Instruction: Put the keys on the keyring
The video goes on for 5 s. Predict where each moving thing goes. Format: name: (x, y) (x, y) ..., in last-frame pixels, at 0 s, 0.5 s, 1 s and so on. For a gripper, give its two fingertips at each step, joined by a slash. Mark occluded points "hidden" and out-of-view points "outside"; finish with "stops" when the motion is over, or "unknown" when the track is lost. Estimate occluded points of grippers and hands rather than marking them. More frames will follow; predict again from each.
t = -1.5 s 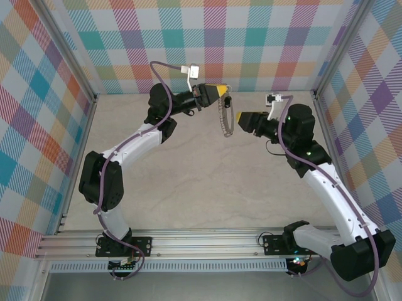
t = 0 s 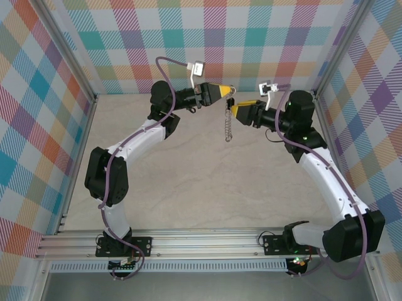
metal key organizer with rings: (229, 115) (226, 114) (224, 113) (223, 111) (222, 108) (224, 112) (225, 118) (223, 121) stops
robot's left gripper: (229, 89)/(229, 89) (229, 89)/(229, 89) (229, 88)/(229, 88) (228, 86)/(228, 87) (227, 89)/(227, 89) (225, 90)/(225, 91) (225, 95)/(225, 95) (224, 97)/(224, 97) (224, 99)/(224, 99) (224, 103)/(224, 103) (224, 105)/(224, 106)
robot's right gripper: (233, 108)/(238, 105) (231, 103)/(235, 100) (227, 104)/(230, 102) (229, 104)/(229, 104) (223, 107)/(223, 107) (225, 109)/(225, 109) (230, 110)/(230, 110) (231, 109)/(231, 109) (231, 107)/(232, 107) (234, 109)/(234, 109) (237, 109)/(237, 109)

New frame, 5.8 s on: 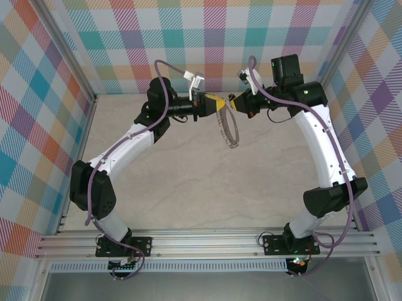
metal key organizer with rings: (228, 124) (228, 124) (228, 124) (226, 125) (226, 123) (227, 125) (226, 125) (228, 124) (224, 128) (220, 116) (213, 109)
key with black tag: (232, 100) (233, 99) (233, 99) (233, 99) (235, 102) (235, 101) (234, 101) (235, 103) (232, 108) (226, 102) (222, 93)
robot's left gripper: (225, 103)/(225, 103) (224, 103)/(224, 103) (226, 105)/(226, 105) (226, 105)/(226, 105) (225, 106)/(225, 106) (226, 106)/(226, 106) (225, 105)/(225, 105) (219, 105)/(223, 110) (196, 104)/(209, 109) (178, 103)/(194, 106) (169, 109)/(185, 110)
robot's right gripper: (233, 103)/(233, 103) (234, 102)/(234, 102) (238, 104)/(238, 104) (234, 102)/(235, 102) (238, 107)/(238, 106) (236, 104)/(236, 104) (235, 103)/(235, 103) (236, 108)/(236, 108) (233, 112)/(233, 112) (226, 108)/(227, 108) (218, 97)/(218, 97)

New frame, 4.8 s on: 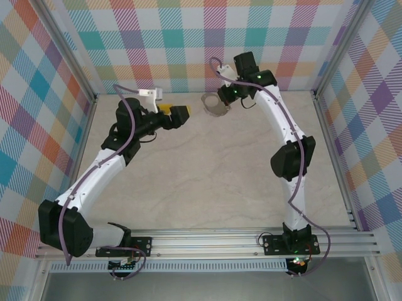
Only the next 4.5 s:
metal key organizer with rings: (216, 104) (209, 117) (202, 130) (195, 142) stops
key with black tag: (222, 93) hidden hidden hidden hidden (185, 164) stops
robot's left gripper: (172, 106)/(188, 107) (165, 116)/(181, 117) (161, 121)/(177, 122) (161, 124)/(177, 125) (159, 124)/(176, 124) (141, 126)/(163, 124) (125, 135)/(149, 134) (128, 156)/(149, 155) (129, 147)/(150, 146) (130, 148)/(151, 148)
robot's right gripper: (221, 95)/(221, 95) (208, 117)/(208, 117) (199, 143)/(199, 143) (185, 162)/(193, 160) (197, 162)/(213, 158) (243, 129)/(264, 130) (275, 131)/(297, 136) (269, 144)/(291, 146) (268, 142)/(290, 143) (267, 142)/(288, 143)

